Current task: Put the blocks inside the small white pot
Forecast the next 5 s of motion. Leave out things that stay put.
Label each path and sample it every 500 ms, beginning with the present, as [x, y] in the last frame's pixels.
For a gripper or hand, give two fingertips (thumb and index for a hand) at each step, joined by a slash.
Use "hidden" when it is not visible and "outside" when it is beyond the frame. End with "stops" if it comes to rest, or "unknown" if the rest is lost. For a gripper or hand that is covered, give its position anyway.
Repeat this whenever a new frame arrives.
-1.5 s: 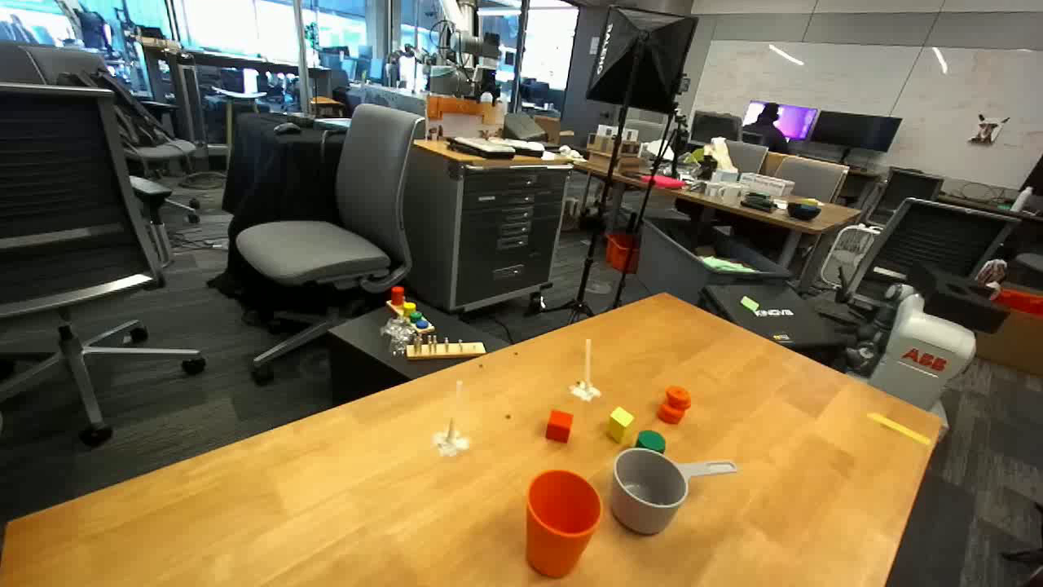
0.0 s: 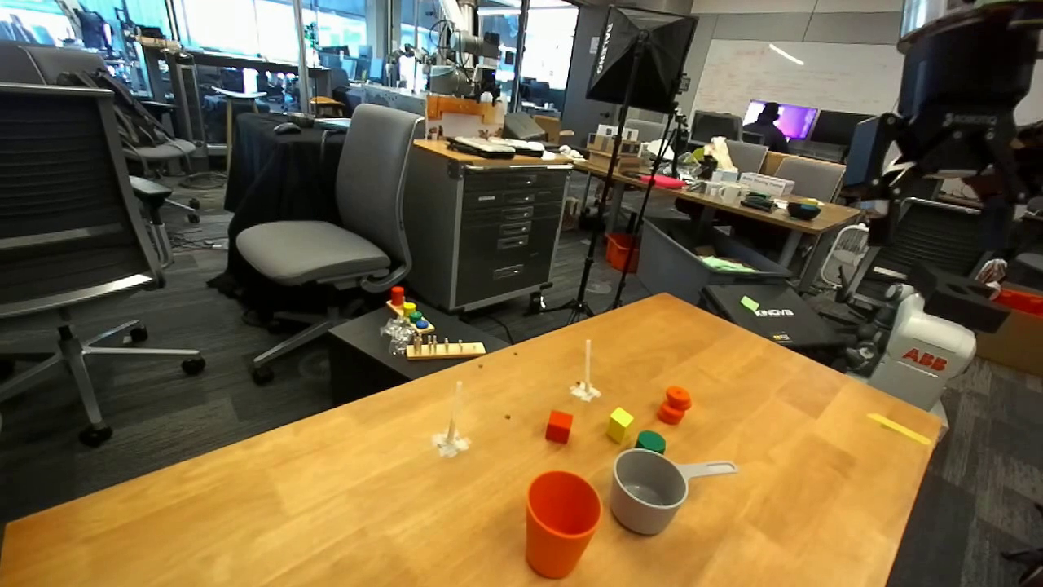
gripper: [986, 249]/[885, 247] [908, 282]/[817, 280] [767, 343]/[690, 344] [736, 363]/[662, 365] [725, 395]/[654, 397] [716, 431]/[650, 434] [688, 418]/[624, 418] [669, 417]/[604, 414] [674, 431]/[609, 427] [683, 434]/[619, 430] [693, 449]/[628, 445]

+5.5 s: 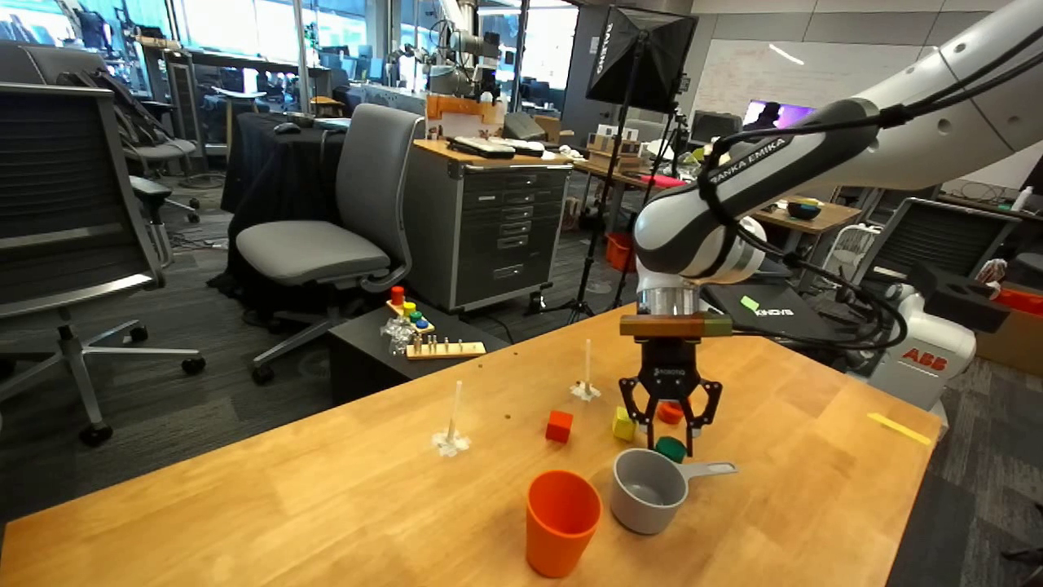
green cylinder block: [668, 452] [656, 433] [624, 372] [634, 412] [644, 452] [650, 485] [643, 489] stops
human hand: outside outside outside outside outside outside outside [1010, 429]/[988, 429] [1009, 439]/[985, 437] [1017, 448]/[995, 452] outside
gripper: [691, 457]/[656, 454] [677, 435]/[646, 430] [647, 375]/[613, 367] [654, 429]/[613, 421] [681, 445]/[640, 438] [701, 439]/[635, 428] [714, 412]/[641, 400] [702, 381]/[636, 372] [654, 402]/[592, 394] [653, 404]/[593, 396] [657, 408]/[598, 401]

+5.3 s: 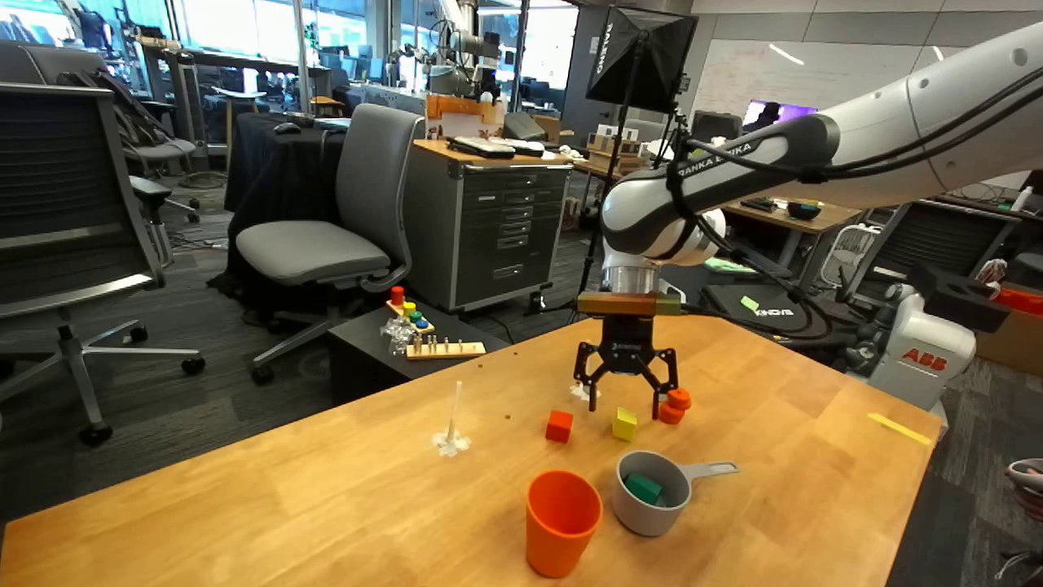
yellow cube block: [624, 424] [621, 424] [610, 400] [590, 356] [608, 413] [646, 465] [648, 486] [647, 496] stops
human hand: outside outside outside outside outside outside outside outside [1033, 432]/[1006, 421] [1022, 438]/[993, 425] [1020, 448]/[991, 439]
gripper: [656, 420]/[598, 413] [641, 430]/[607, 425] [623, 406]/[603, 403] [602, 361]/[580, 356] [622, 420]/[597, 415] [662, 474]/[635, 469] [701, 468]/[643, 457] [711, 432]/[637, 418] [669, 404]/[600, 395] [658, 395]/[596, 399] [622, 401]/[562, 404]

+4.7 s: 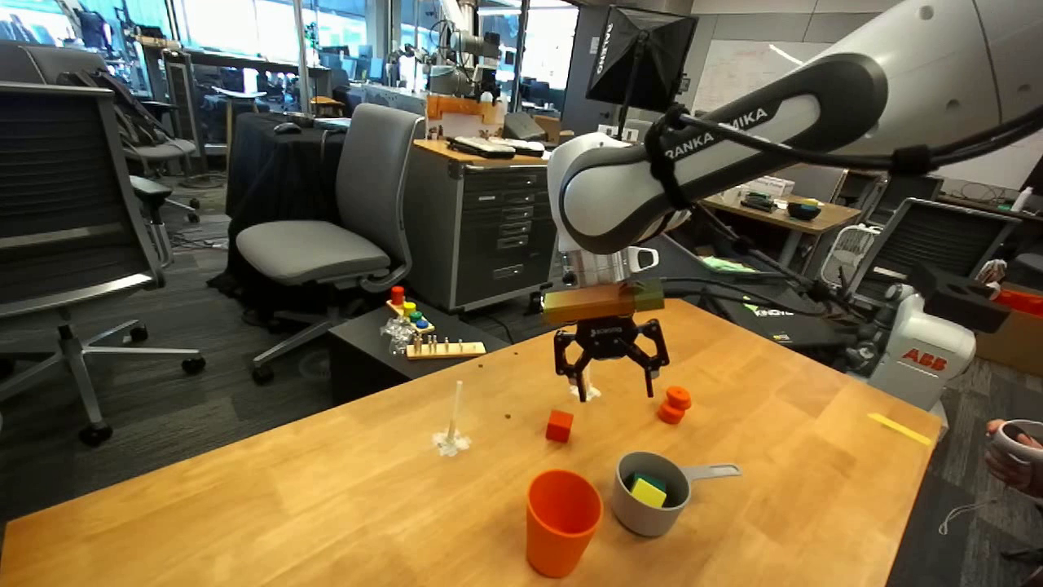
red cube block: [559, 426] [559, 426] [560, 426] [562, 425] [566, 425] [569, 424] [602, 429] [668, 452] [708, 453] [696, 447] [669, 477]
human hand: [1020, 437]/[991, 427] [1020, 454]/[991, 446] [1023, 462]/[996, 453] [1037, 461]/[1014, 453] outside outside outside outside outside outside outside
gripper: [650, 395]/[589, 400] [611, 409]/[550, 410] [603, 424]/[544, 424] [583, 431]/[553, 430] [571, 421]/[548, 420] [576, 426]/[550, 426] [618, 433]/[588, 436] [691, 466]/[658, 470] [727, 458]/[695, 462] [714, 446]/[683, 449] [723, 457]/[666, 463]

